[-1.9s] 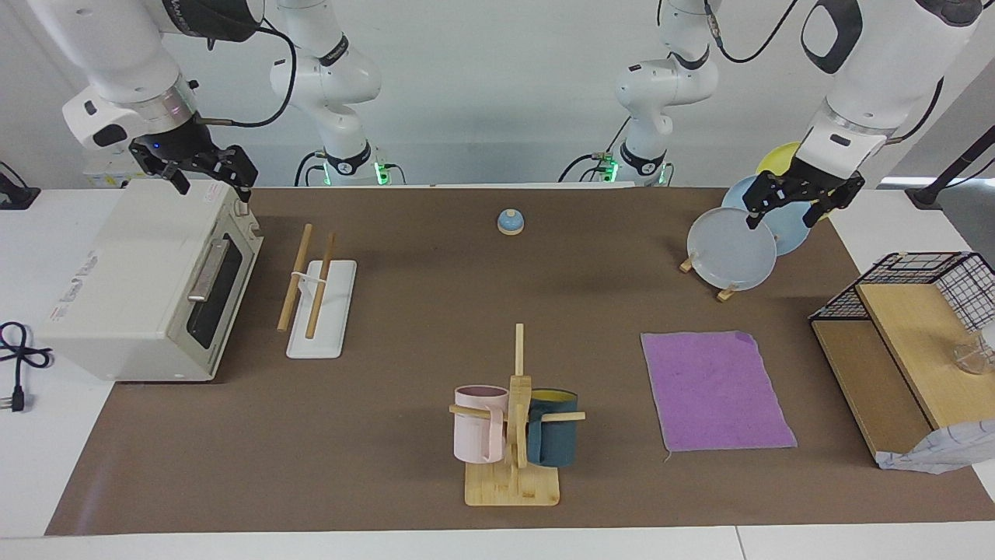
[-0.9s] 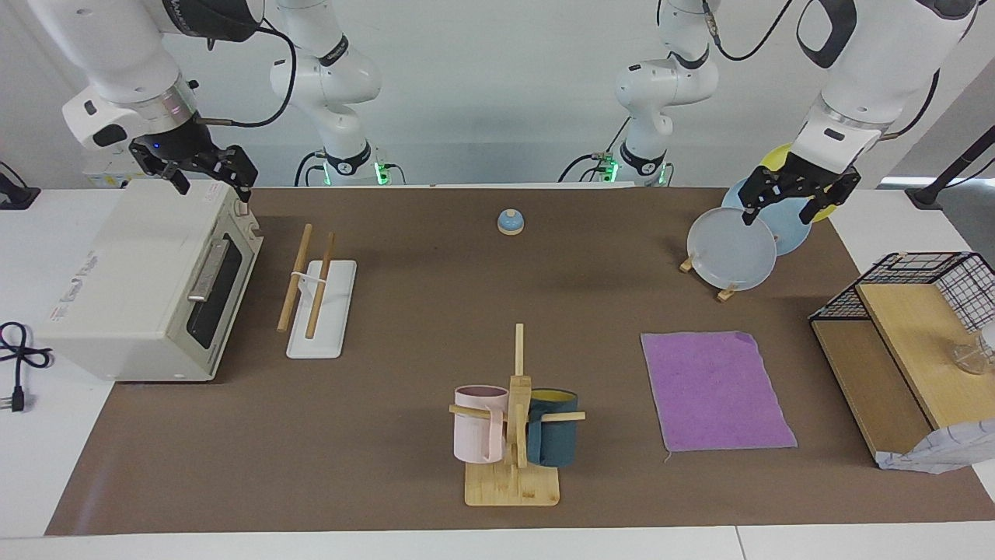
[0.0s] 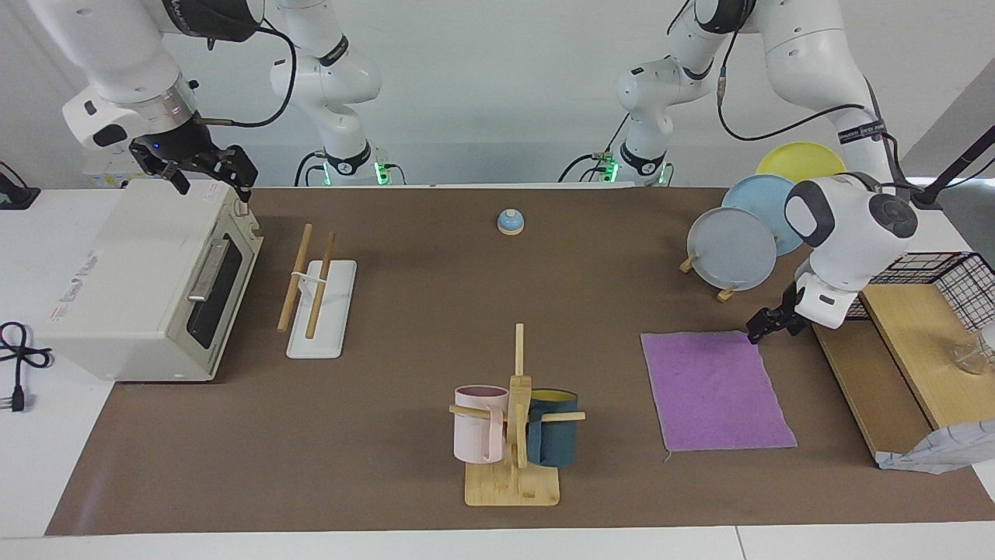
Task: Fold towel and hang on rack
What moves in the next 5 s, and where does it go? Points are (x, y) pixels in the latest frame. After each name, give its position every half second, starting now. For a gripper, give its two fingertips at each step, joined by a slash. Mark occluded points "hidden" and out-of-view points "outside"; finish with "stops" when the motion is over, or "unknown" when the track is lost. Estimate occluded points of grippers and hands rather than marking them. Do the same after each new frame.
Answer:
purple and grey towel: (717, 390) (717, 390) (717, 390) (717, 390) (717, 390) (716, 390) (711, 389) (683, 384) (672, 381) stops
robot's left gripper: (755, 340)/(792, 332) (749, 350)/(773, 341) (749, 349)/(767, 341) (751, 349)/(761, 344) (755, 347)/(756, 346) (754, 347)/(755, 347) (735, 343)/(736, 343) (639, 331)/(639, 331) (634, 335)/(641, 335) (650, 337)/(691, 334) (670, 339)/(704, 340)

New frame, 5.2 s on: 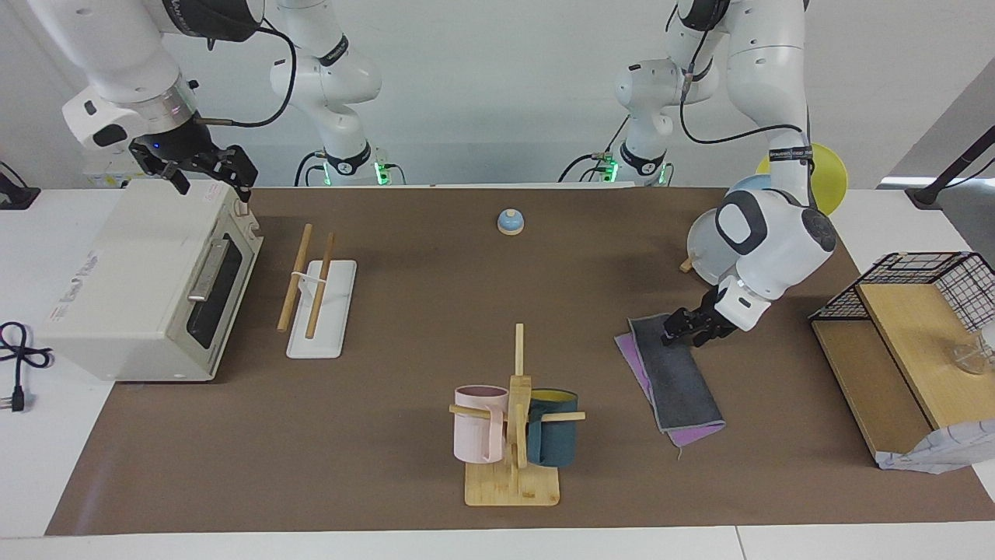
purple and grey towel: (672, 381) (672, 381) (672, 381) (672, 380) (678, 362) (670, 312) (622, 257) (593, 246) (550, 237) (526, 228) (530, 230)
robot's left gripper: (666, 344)/(696, 345) (665, 350)/(690, 351) (669, 351)/(686, 352) (676, 351)/(677, 351) (685, 338)/(686, 337) (668, 292)/(668, 291) (634, 236)/(634, 236) (589, 226)/(588, 225) (560, 217)/(560, 217) (536, 209)/(535, 208) (533, 209)/(533, 208)
robot's right gripper: (188, 190)/(245, 197) (188, 190)/(245, 197) (188, 190)/(245, 197) (188, 190)/(245, 197) (188, 190)/(245, 197) (189, 190)/(246, 197) (256, 187)/(301, 196) (349, 185)/(353, 218) (451, 181)/(452, 212) (492, 186)/(490, 216) (500, 196)/(499, 225)

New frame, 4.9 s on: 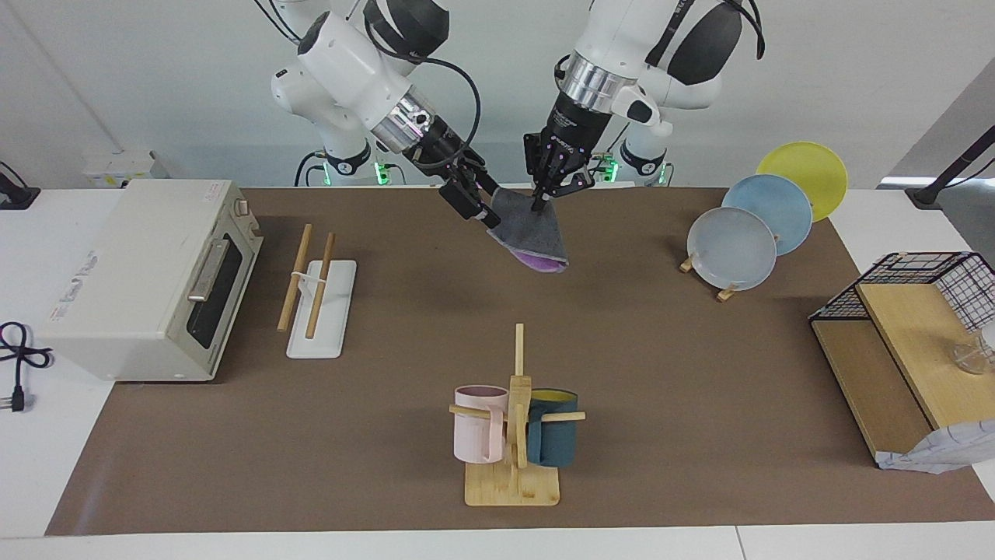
purple and grey towel: (530, 230) (527, 230) (527, 230) (502, 238) (441, 269) (373, 269) (299, 273) (287, 267) (291, 266) (311, 276) (317, 280)
robot's left gripper: (535, 209)/(535, 208) (532, 208)/(531, 207) (532, 208)/(531, 207) (527, 208)/(526, 206) (533, 214)/(510, 188) (584, 243)/(563, 209) (661, 273)/(650, 239) (689, 277)/(700, 249) (716, 245)/(756, 230) (716, 212)/(768, 208) (717, 223)/(770, 220)
robot's right gripper: (499, 195)/(498, 224) (508, 209)/(510, 231) (504, 226)/(504, 229) (488, 228)/(488, 229) (435, 239)/(436, 239) (328, 254)/(328, 254) (260, 246)/(261, 247) (246, 243)/(247, 243) (254, 242)/(256, 242) (239, 237)/(268, 243) (193, 193)/(243, 201)

